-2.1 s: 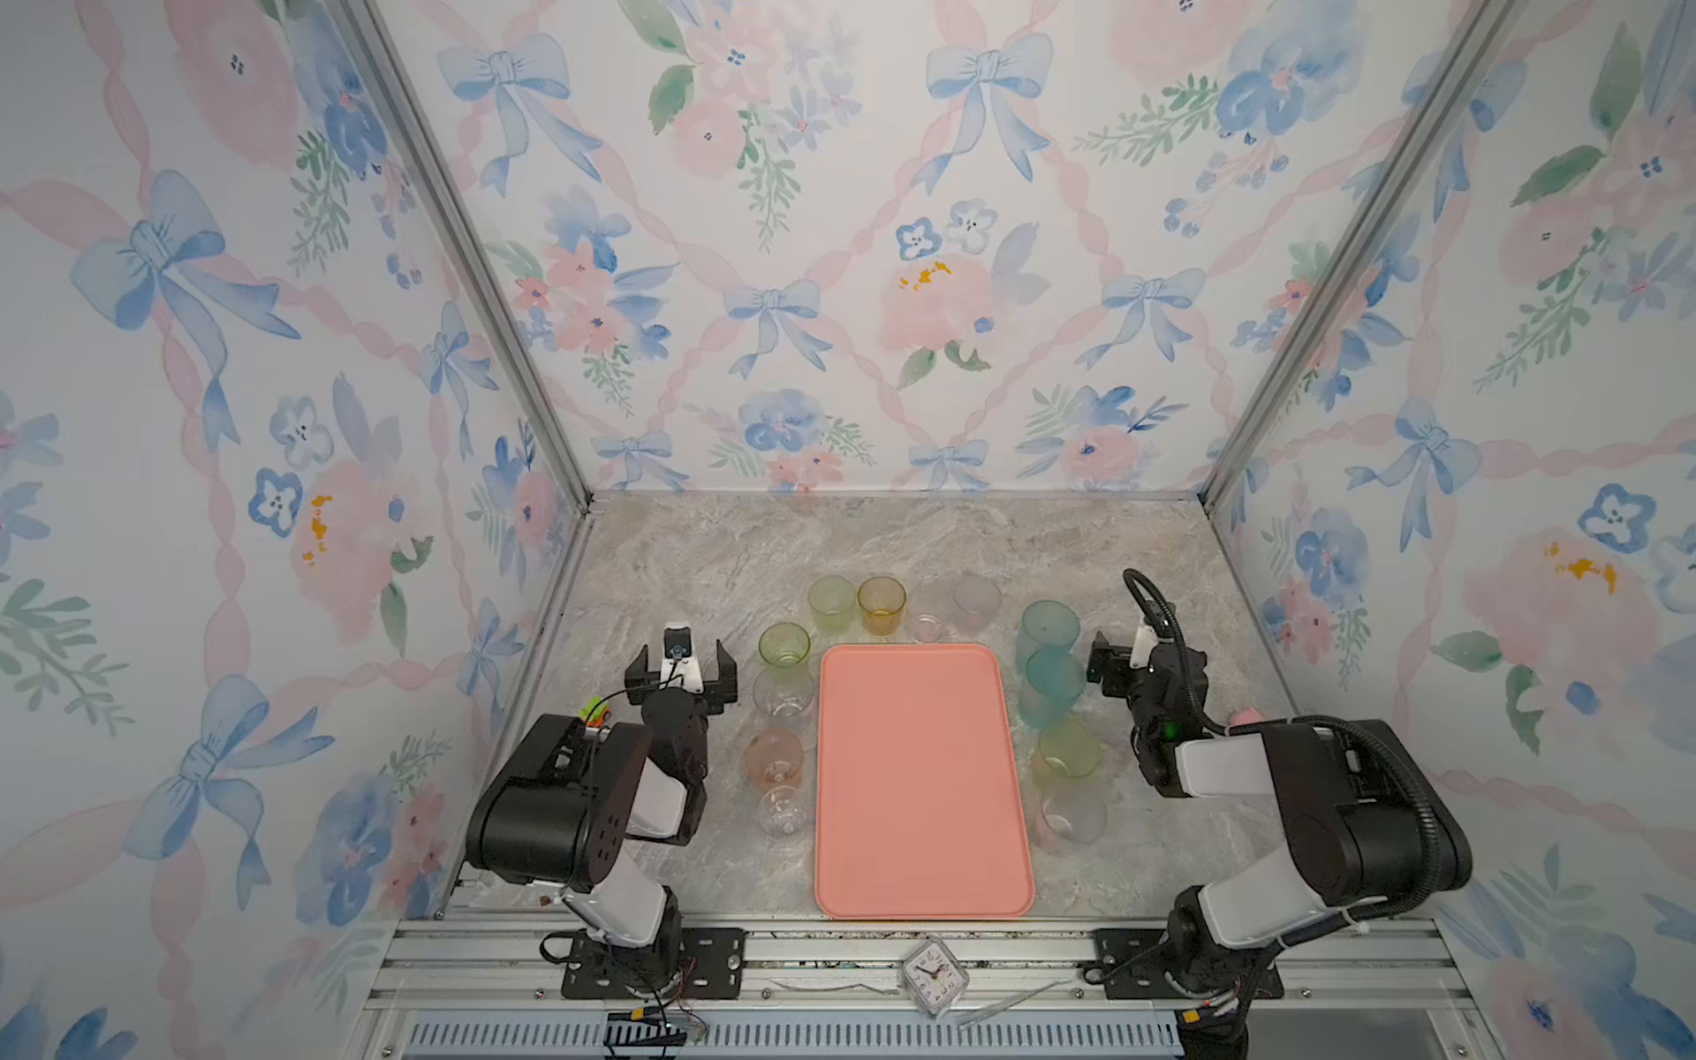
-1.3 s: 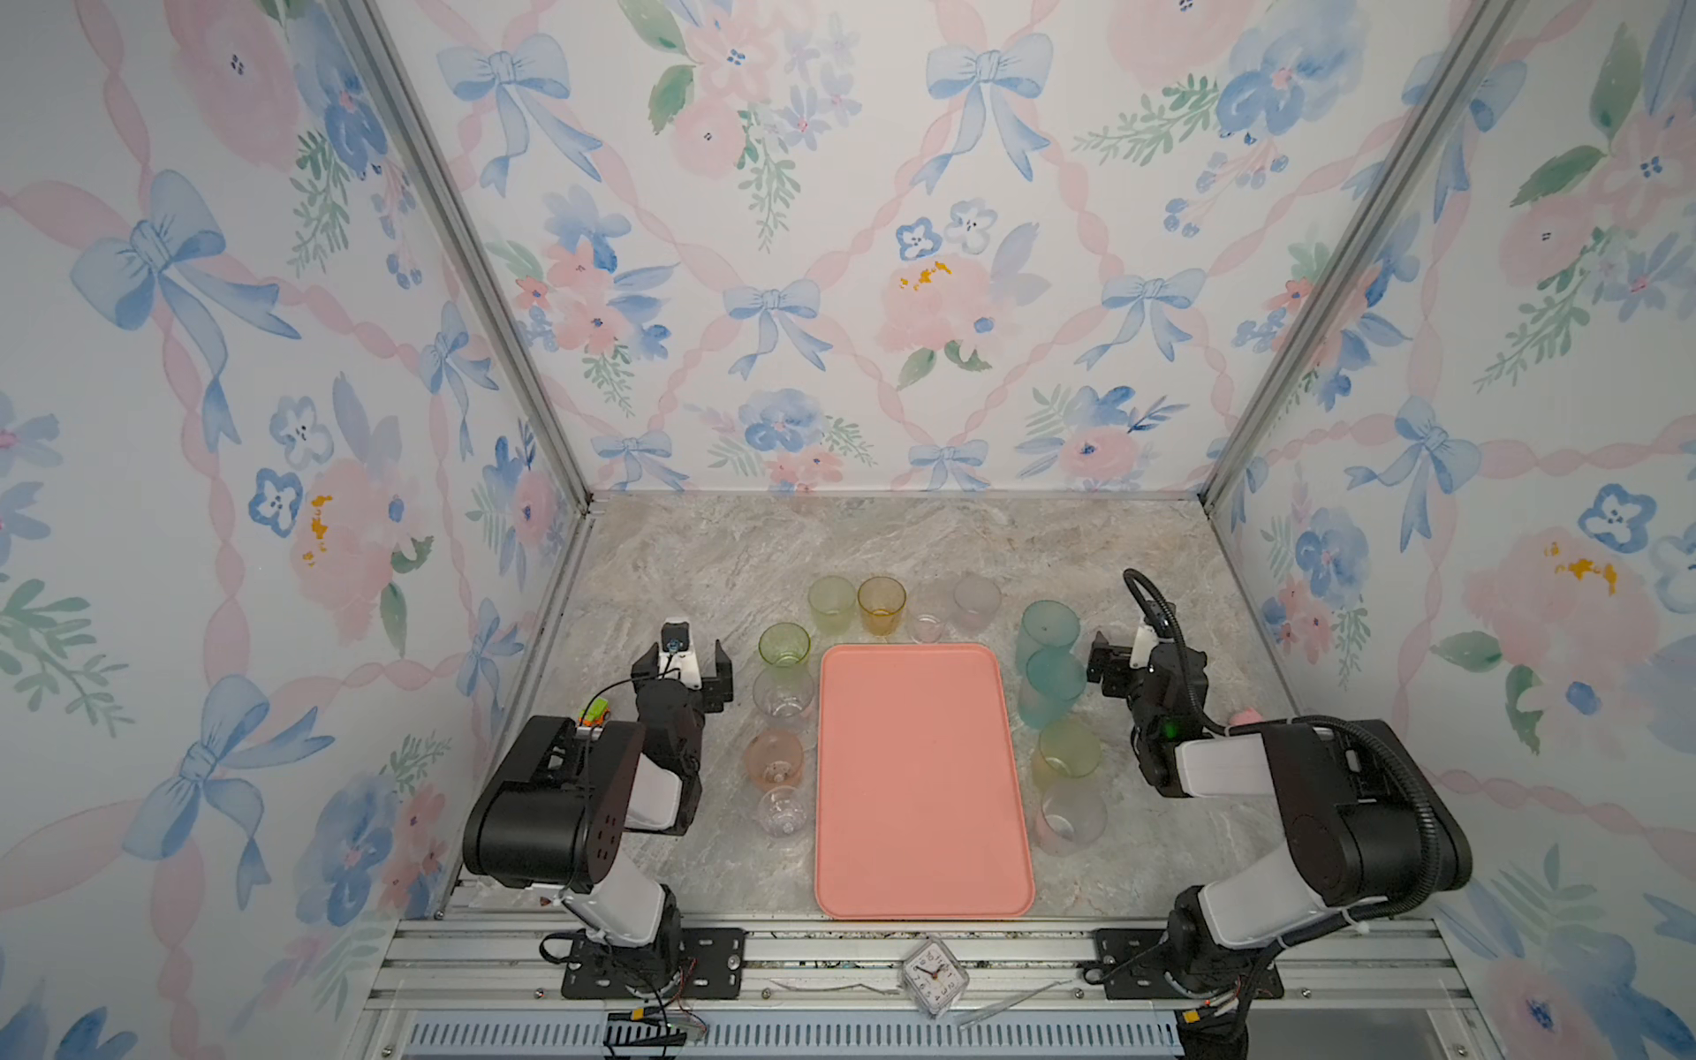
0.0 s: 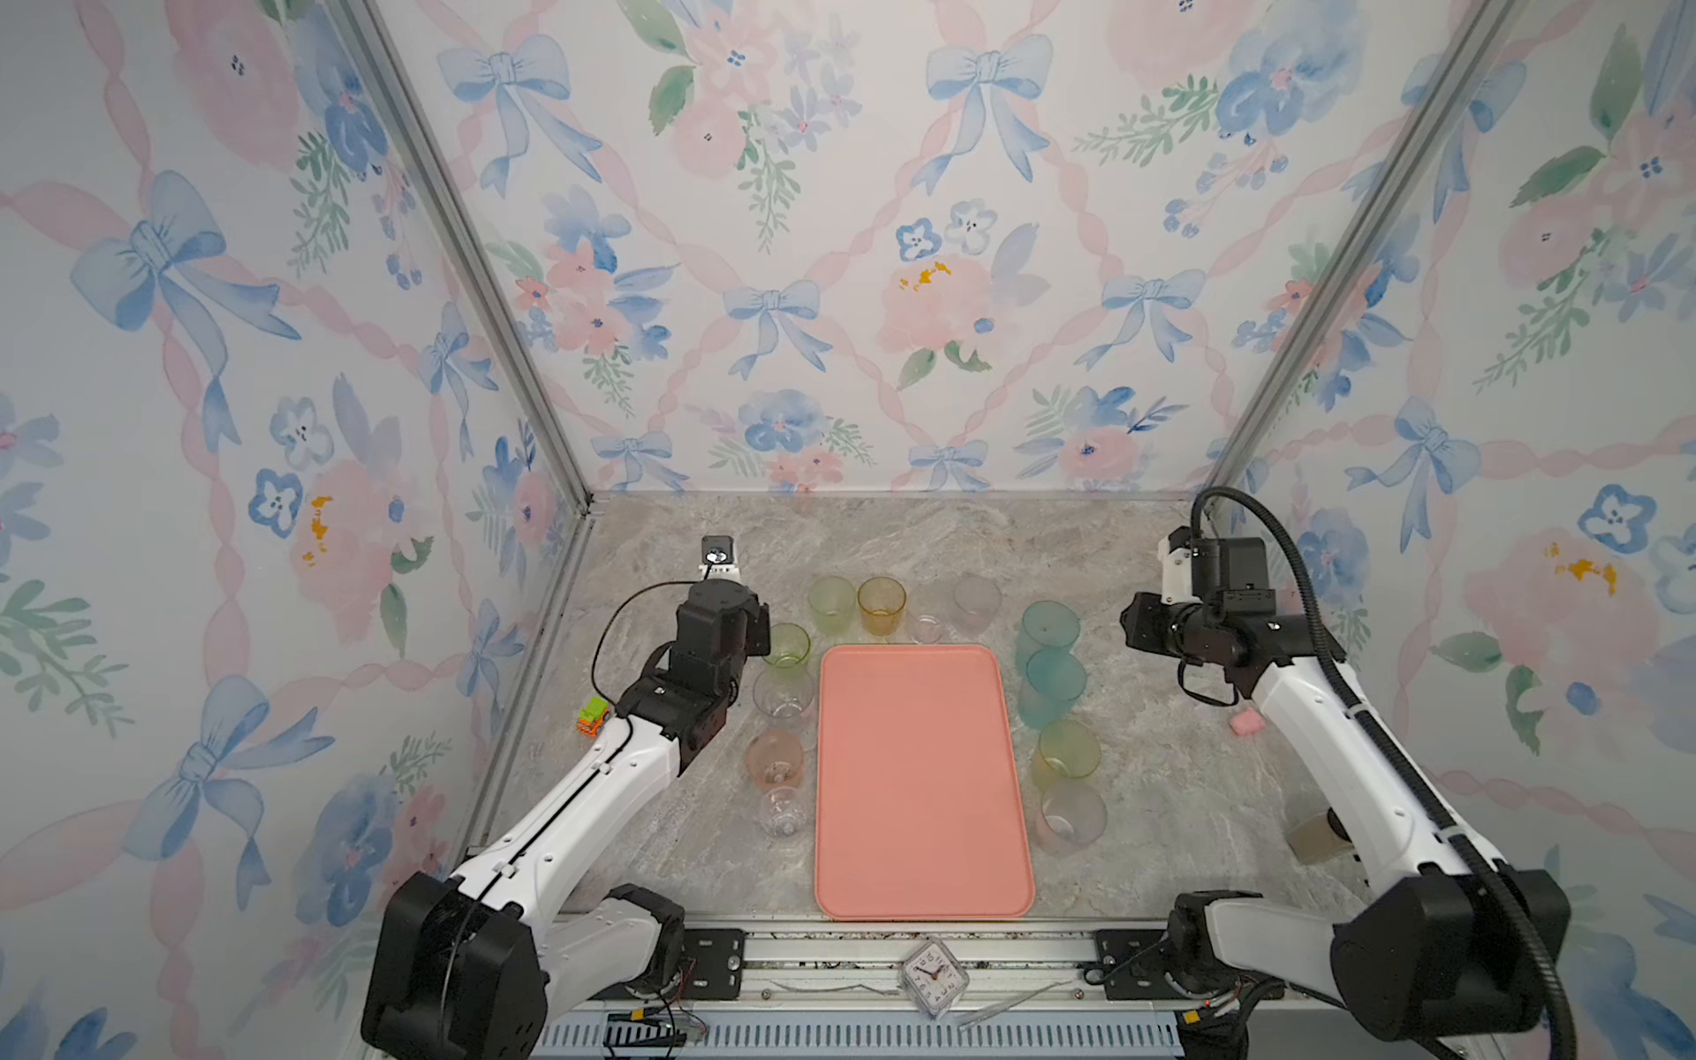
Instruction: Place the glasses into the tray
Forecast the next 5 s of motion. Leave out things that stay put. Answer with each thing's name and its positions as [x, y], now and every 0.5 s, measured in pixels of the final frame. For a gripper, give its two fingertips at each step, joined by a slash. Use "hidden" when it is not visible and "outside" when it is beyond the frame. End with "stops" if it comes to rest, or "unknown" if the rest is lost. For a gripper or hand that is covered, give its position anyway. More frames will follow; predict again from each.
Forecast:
teal frosted glass: [1044, 636] [1044, 636] [1044, 636] [1042, 634] [1044, 608] [1037, 575] [933, 609] [870, 650] [857, 651] stops
robot's right gripper: [1121, 617]/[1140, 621] [1086, 613]/[1096, 615] [1073, 617]/[1083, 619] [1065, 622]/[1074, 624] [1069, 622]/[1069, 622] [1083, 554]/[1083, 554] [953, 602]/[953, 602] [886, 622]/[886, 621] [878, 625]/[878, 625] stops

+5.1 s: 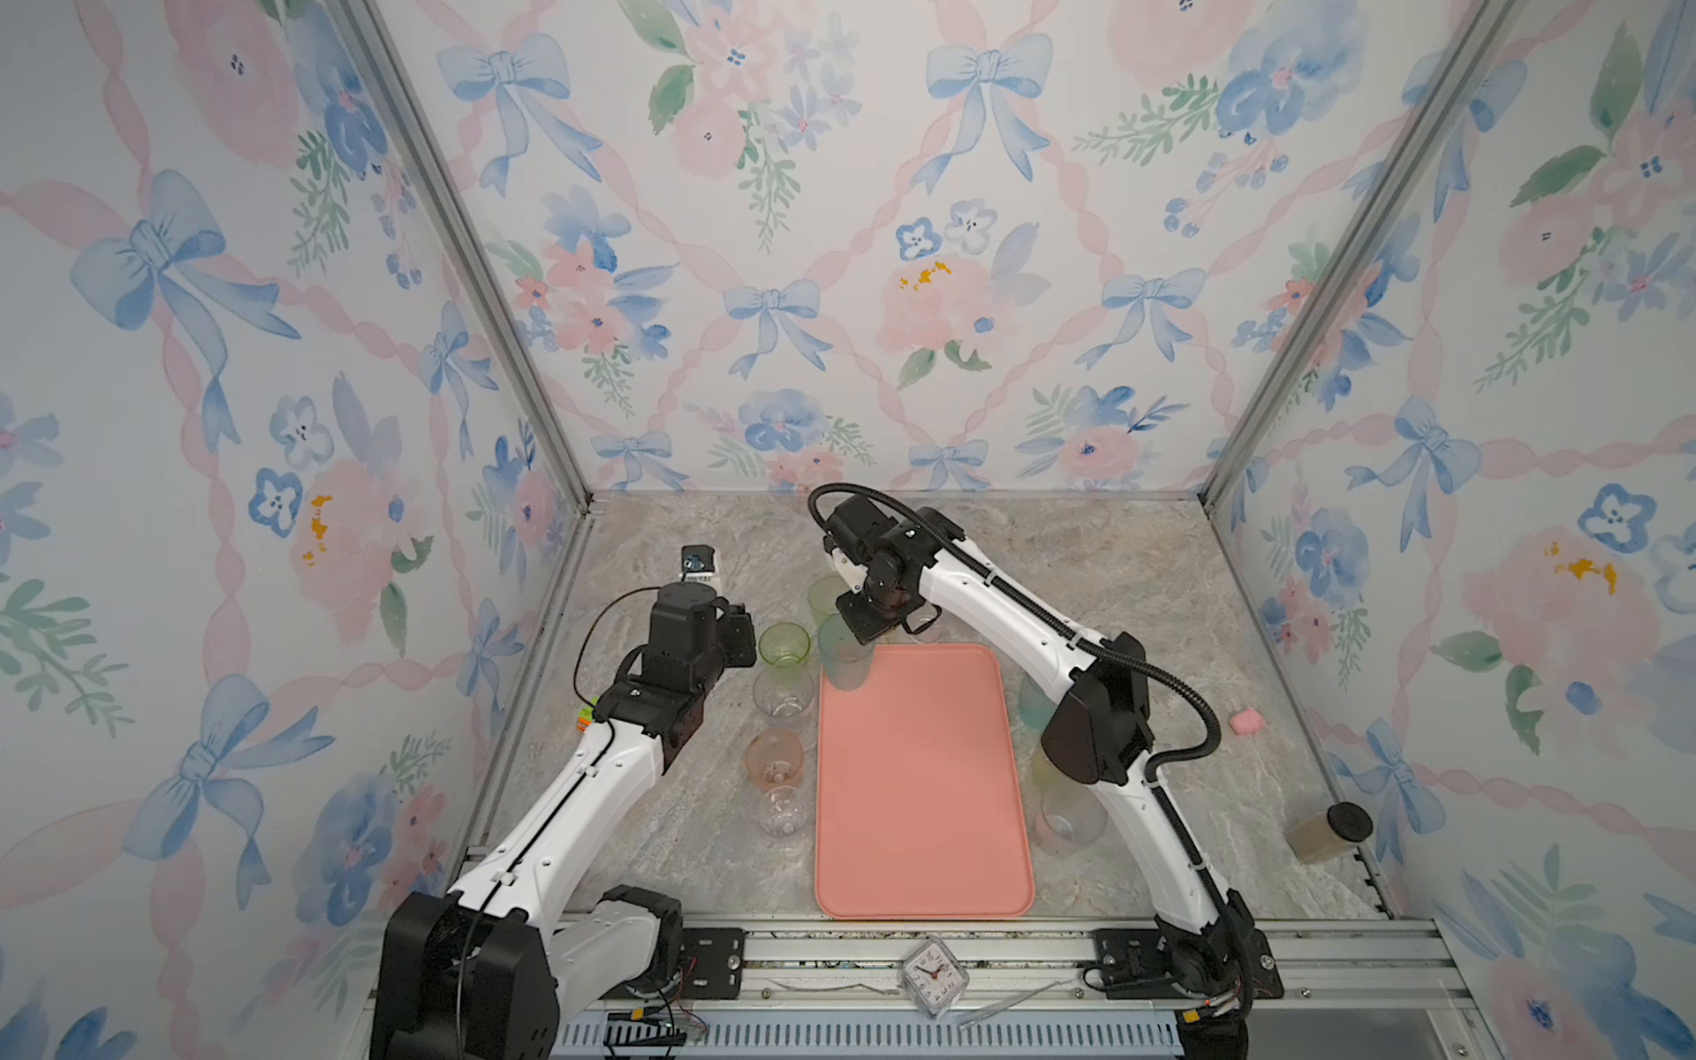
robot's left gripper: [720, 610]/[743, 609] [720, 611]/[743, 610] [719, 611]/[744, 610] [726, 622]/[751, 622] [731, 627]/[755, 627] [745, 628]/[769, 629] stops
robot's right gripper: [867, 625]/[868, 624] [864, 628]/[871, 624] [865, 636]/[879, 628] [888, 594]/[908, 584] [1044, 610]/[1068, 606] [1081, 646]/[1099, 645] [1079, 669]/[1094, 669] [1079, 670]/[1091, 670] [1077, 672]/[1084, 672] [1080, 672]/[1082, 672] [1088, 654]/[1088, 654]

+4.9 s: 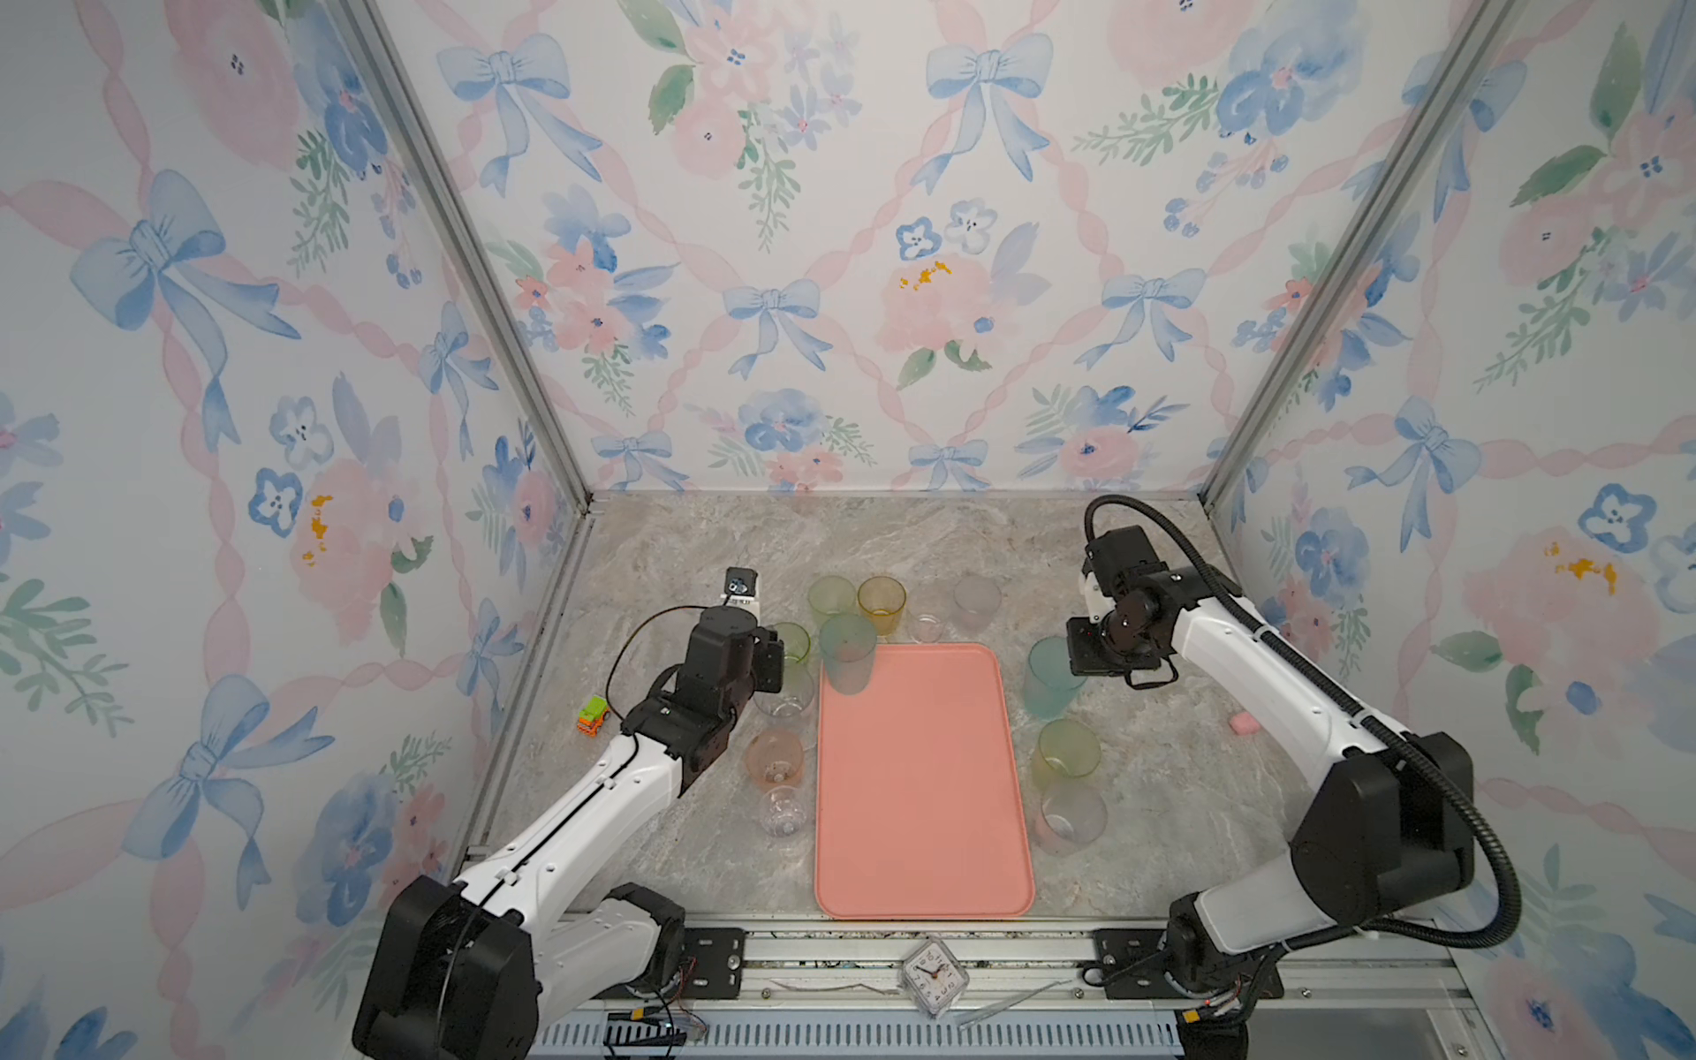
teal frosted glass: [1052, 676] [1010, 632] [937, 629] [917, 641] [909, 649] stops
robot's right gripper: [1086, 663]/[1086, 663] [1047, 609]/[1047, 609] [963, 616]/[963, 616] [946, 620]/[946, 620] [934, 626]/[934, 626] [932, 630]/[932, 630] [929, 631]/[934, 630] [926, 632]/[936, 629] [923, 629]/[942, 622] [974, 609]/[998, 603] [1062, 665]/[1086, 662]

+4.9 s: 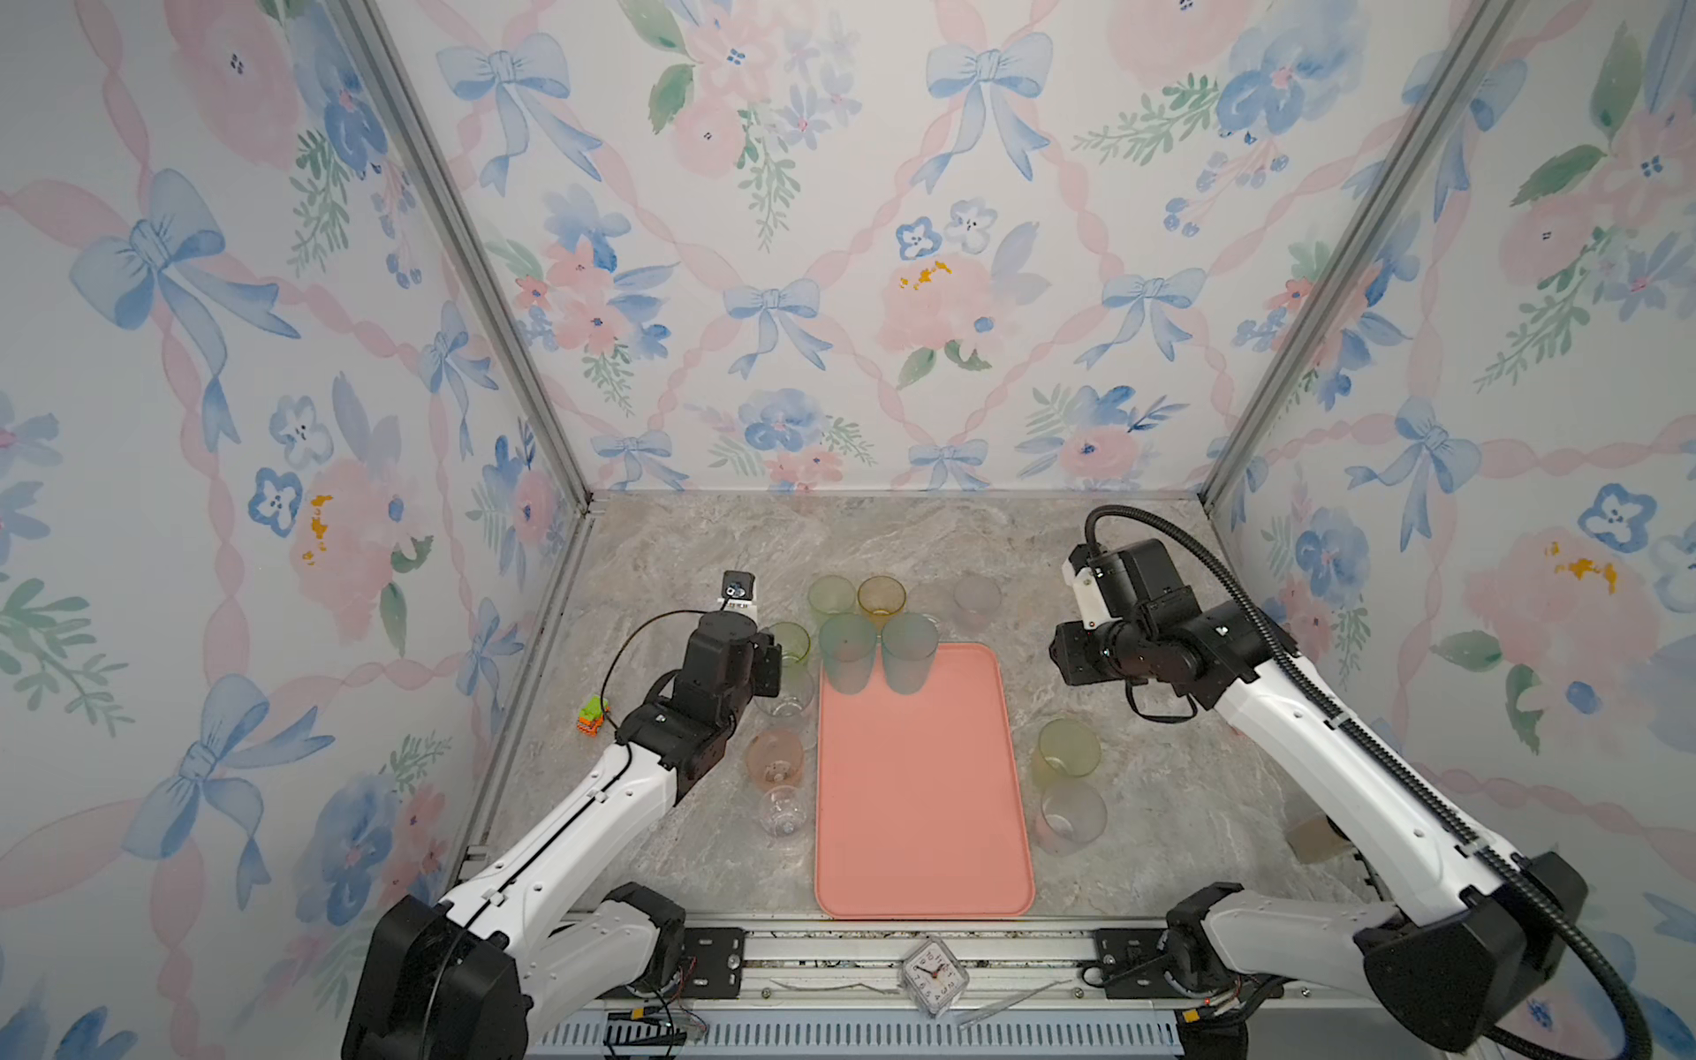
yellow frosted glass: [1065, 753] [1065, 753] [1065, 753] [1065, 753] [1065, 753] [1064, 753] [1063, 753] [1063, 725] [1040, 688] [1003, 664] [976, 657]
robot's right gripper: [1051, 653]/[1076, 650] [1099, 710]/[1118, 709] [1104, 738]/[1119, 738] [1093, 745]/[1106, 746] [1095, 748]/[1107, 749] [1093, 750]/[1102, 750] [1094, 750]/[1097, 750] [1095, 728]/[1096, 728] [1079, 685]/[1079, 685] [1031, 652]/[1031, 652] [1001, 645]/[1001, 645]

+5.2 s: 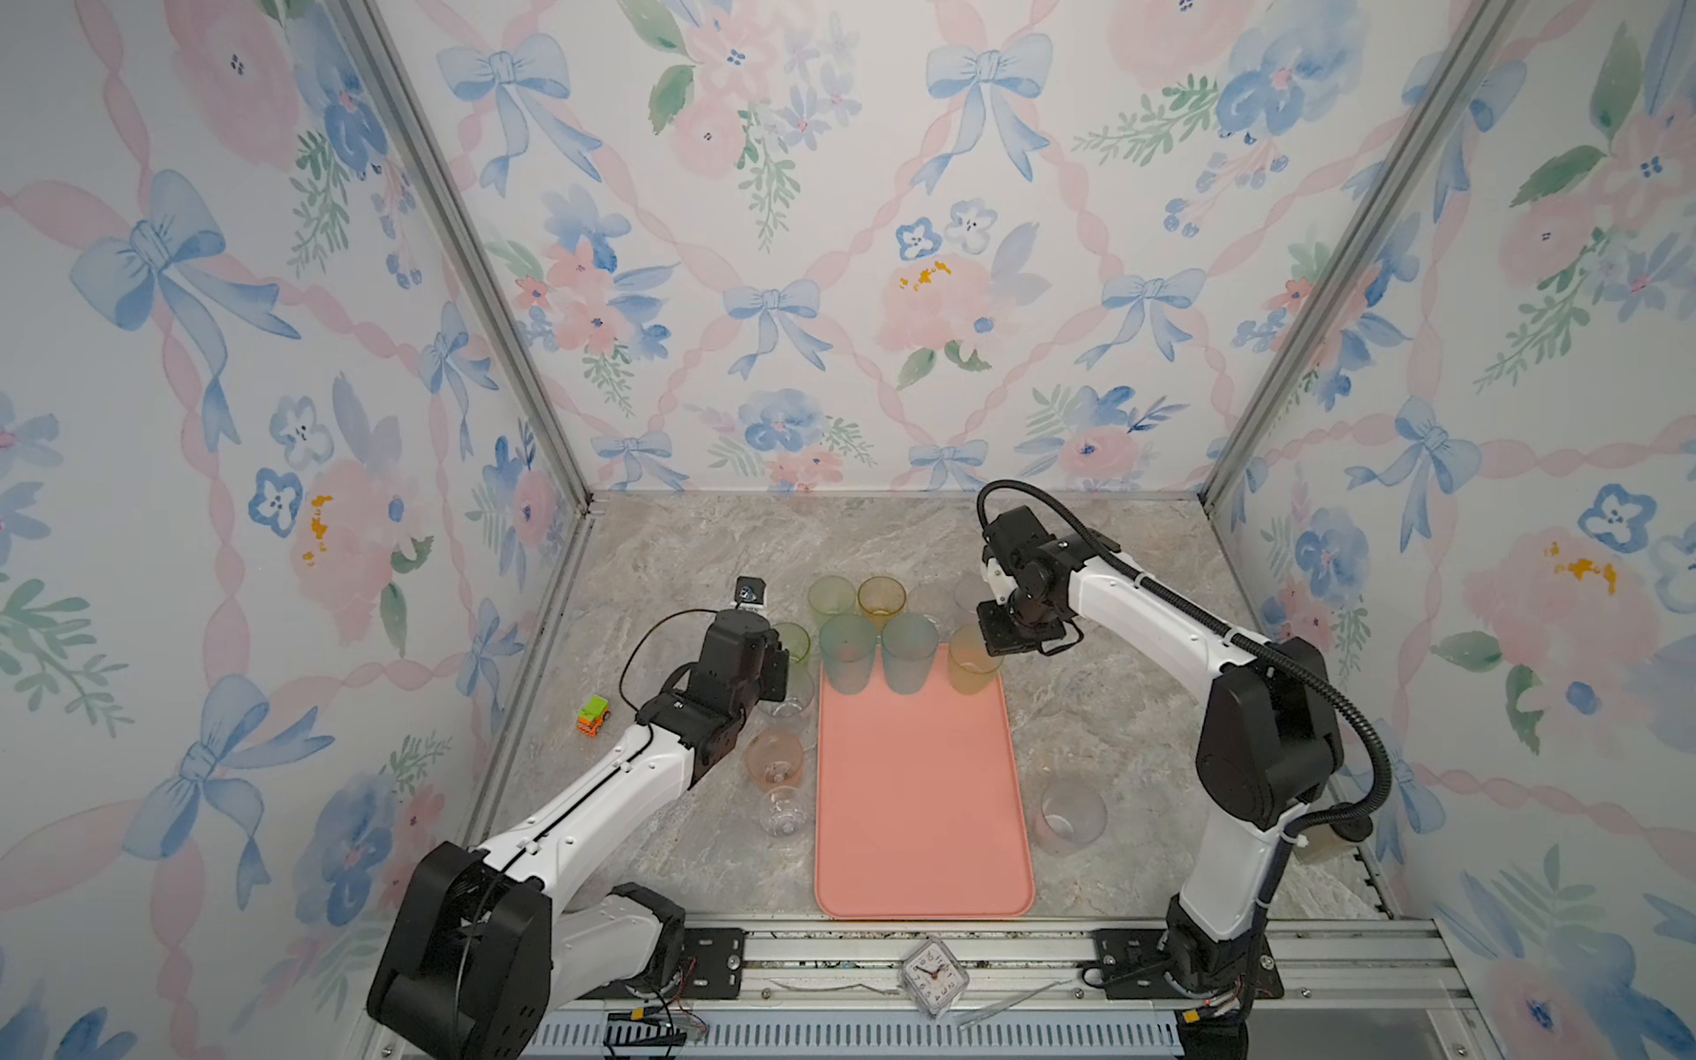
robot's right gripper: [998, 647]/[998, 647] [991, 644]/[993, 644] [984, 641]/[993, 639] [976, 641]/[997, 637] [1017, 637]/[1040, 633] [1097, 738]/[1119, 738] [1102, 795]/[1119, 795] [1101, 808]/[1116, 808] [1096, 809]/[1109, 810] stops

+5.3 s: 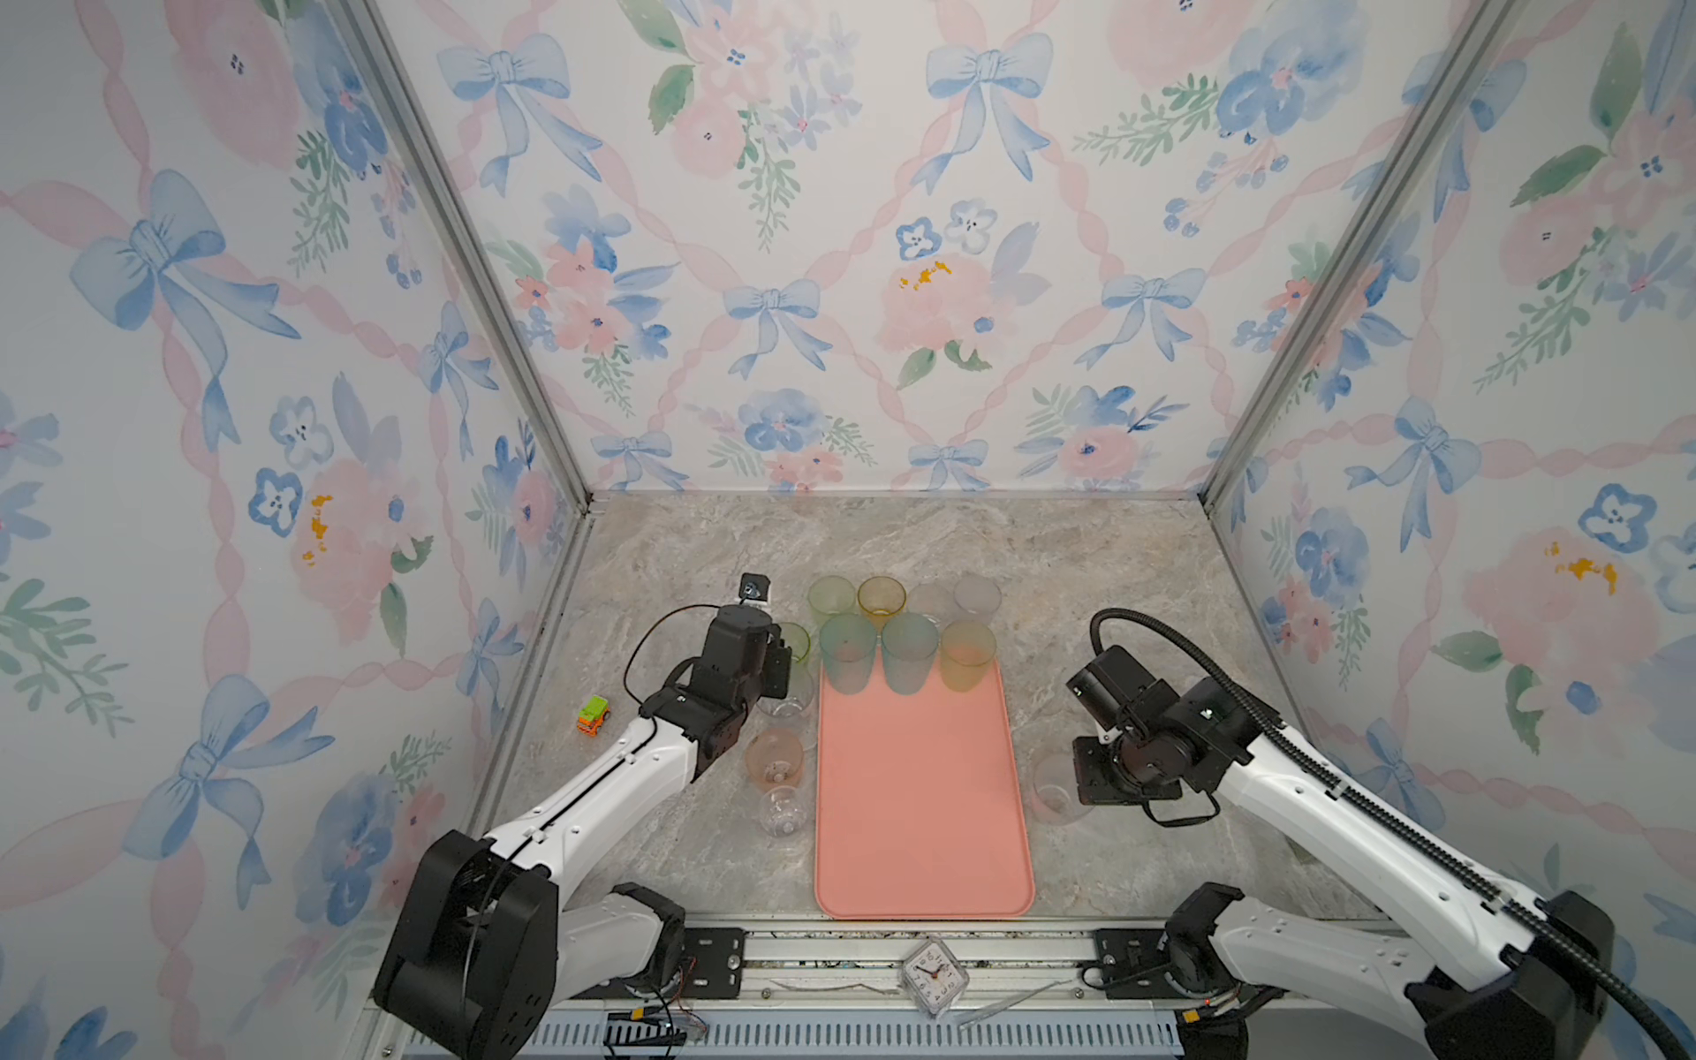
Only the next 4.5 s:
clear frosted glass: [1057, 784] [1022, 753] [986, 721] stops
robot's right gripper: [1095, 785]/[1095, 785] [1062, 747]/[1062, 747] [1018, 715]/[1018, 715] [1010, 705]/[1010, 705] [1003, 704]/[1007, 704] [993, 706]/[1013, 703] [1006, 647]/[1038, 644] stops

